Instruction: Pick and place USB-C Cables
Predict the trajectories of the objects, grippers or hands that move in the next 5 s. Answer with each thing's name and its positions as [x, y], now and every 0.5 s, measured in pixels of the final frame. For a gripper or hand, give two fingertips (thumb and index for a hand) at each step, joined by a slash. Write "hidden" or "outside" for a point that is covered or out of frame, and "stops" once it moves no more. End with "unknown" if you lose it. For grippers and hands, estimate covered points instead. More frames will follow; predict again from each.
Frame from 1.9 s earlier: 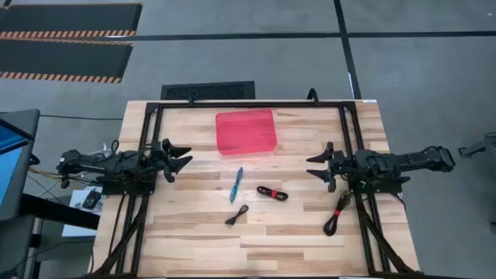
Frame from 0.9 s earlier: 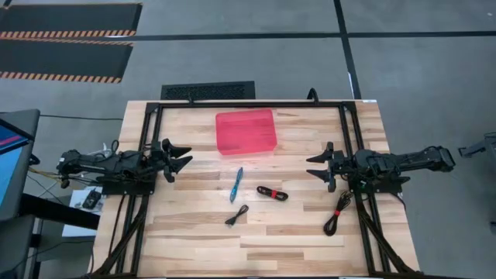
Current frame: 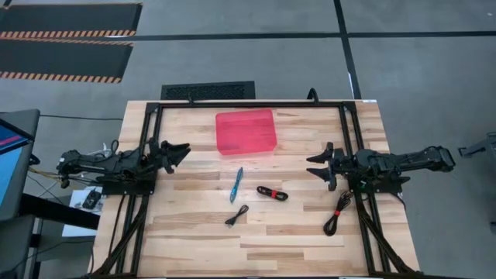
robot's left gripper: [189, 145]/[190, 149] [187, 143]/[189, 145] [185, 139]/[184, 138] [162, 119]/[153, 120] [186, 127]/[185, 130] [186, 126]/[186, 129] [186, 123]/[188, 126] [194, 127]/[197, 131] [196, 130]/[199, 133] [193, 124]/[197, 128] [193, 124]/[197, 127]
robot's right gripper: [306, 169]/[306, 159] [308, 158]/[307, 154] [307, 157]/[307, 153] [330, 130]/[328, 122] [316, 140]/[323, 132] [328, 187]/[339, 184] [335, 208]/[347, 208] [333, 210]/[345, 212] [332, 210]/[343, 212] [332, 213]/[341, 215] [334, 211]/[335, 211]

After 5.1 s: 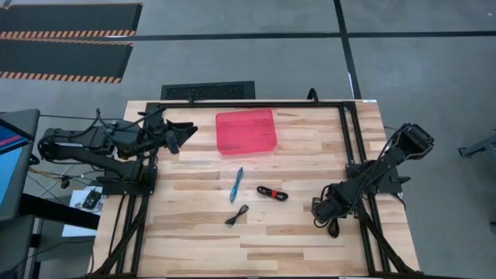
large black cable with red strap: [337, 216] hidden [305, 177] [286, 147] [280, 121] [264, 119] [253, 127] [250, 139] [253, 140] stops
robot's left gripper: [193, 123]/[197, 127] [193, 125]/[198, 129] [198, 130]/[204, 135] [202, 134]/[208, 137] stops
robot's right gripper: [333, 210]/[335, 210] [317, 196]/[318, 196] [297, 177]/[298, 177] [277, 146]/[278, 146] [270, 113]/[270, 112] [251, 111]/[252, 110] [251, 132]/[251, 131] [250, 142]/[250, 141] [254, 146]/[254, 144] [255, 145]/[255, 141] [256, 147]/[255, 139]

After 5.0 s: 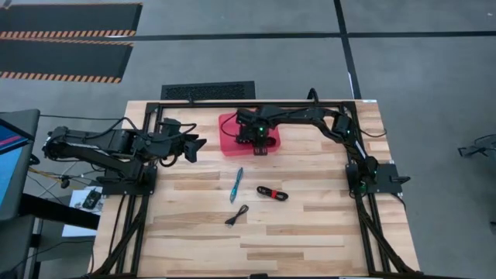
hand on the right: outside outside [261, 275]/[270, 263] [275, 267]/[285, 255] [298, 267]/[310, 258] outside outside outside outside outside outside
robot's left gripper: [199, 136]/[206, 139] [198, 136]/[206, 140] [198, 135]/[205, 139] [198, 134]/[205, 138] [208, 130]/[215, 133] [223, 154]/[224, 154] [225, 162]/[225, 162] [223, 151]/[223, 151] [224, 161]/[224, 161] [213, 151]/[215, 153] [206, 144]/[212, 150]
robot's right gripper: [256, 147]/[255, 139] [245, 135]/[245, 126] [246, 121]/[247, 113] [255, 111]/[256, 105] [272, 98]/[275, 92] [286, 86]/[290, 81] [288, 85]/[291, 79] [289, 86]/[292, 81] [293, 102]/[297, 98] [289, 162]/[292, 154] [272, 193]/[275, 181]

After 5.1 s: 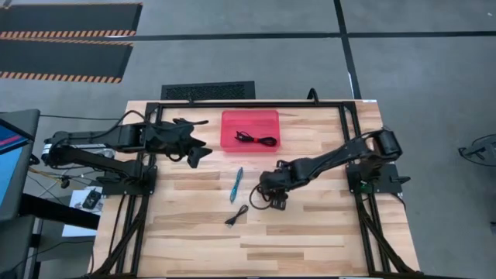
small black cable with red strap: [273, 193] [273, 193] [272, 192] [268, 181] [261, 156] [255, 127] [260, 119] [258, 121] [260, 121] [262, 120] [263, 123]
robot's left gripper: [206, 144]/[211, 150] [203, 144]/[209, 151] [202, 143]/[209, 150] [203, 140]/[210, 146] [203, 138]/[210, 144] [208, 149]/[216, 154] [226, 174]/[232, 179] [239, 162]/[237, 167] [216, 124]/[214, 129] [204, 110]/[204, 115] [202, 107]/[203, 111]
robot's right gripper: [272, 195]/[274, 184] [272, 199]/[274, 188] [273, 194]/[274, 192] [266, 185]/[266, 183] [256, 159]/[257, 157] [251, 128]/[252, 126] [257, 120]/[258, 119] [256, 125]/[256, 124] [259, 126]/[259, 124] [261, 122]/[261, 120] [261, 127]/[261, 125]

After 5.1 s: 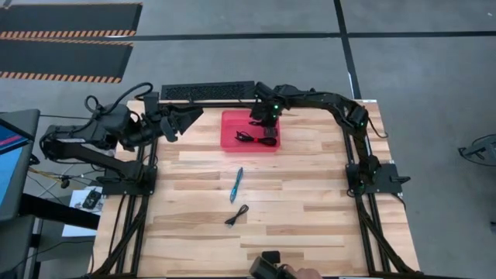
robot's left gripper: [201, 107]/[203, 110] [201, 104]/[203, 107] [201, 106]/[204, 109] [201, 109]/[205, 113] [193, 116]/[197, 121] [185, 128]/[190, 136] [207, 128]/[211, 138] [231, 135]/[230, 145] [210, 161]/[212, 173] [213, 178]/[218, 186] [222, 175]/[228, 180]
robot's right gripper: [261, 128]/[261, 126] [262, 133]/[261, 131] [262, 134]/[261, 130] [262, 132]/[262, 123] [259, 113]/[261, 102] [268, 138]/[272, 127] [273, 205]/[278, 191] [275, 228]/[282, 215] [281, 224]/[287, 211] [290, 207]/[293, 192] [286, 164]/[288, 149]

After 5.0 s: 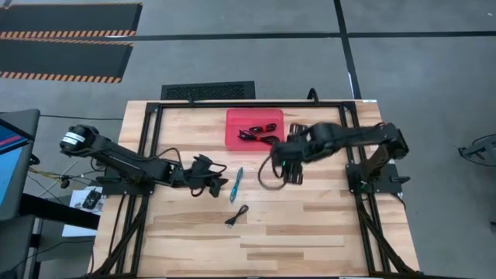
blue cable: [236, 184] [237, 184] [239, 184] [241, 163] [242, 143] [243, 128] [241, 131] [236, 129] [240, 133] [245, 134] [248, 135]
robot's left gripper: [222, 175]/[228, 180] [235, 184]/[241, 188] [234, 185]/[239, 188] [242, 180]/[242, 180] [243, 139]/[243, 139] [244, 133]/[244, 133] [243, 141]/[243, 141] [240, 134]/[240, 134] [245, 137]/[245, 137] [249, 136]/[249, 136] [250, 138]/[250, 138]
robot's right gripper: [286, 164]/[288, 149] [296, 139]/[299, 125] [307, 137]/[309, 123] [313, 141]/[317, 128] [297, 161]/[301, 150] [254, 141]/[256, 130] [246, 139]/[248, 127] [253, 137]/[254, 124] [255, 136]/[253, 123] [258, 140]/[254, 128] [256, 134]/[254, 122]

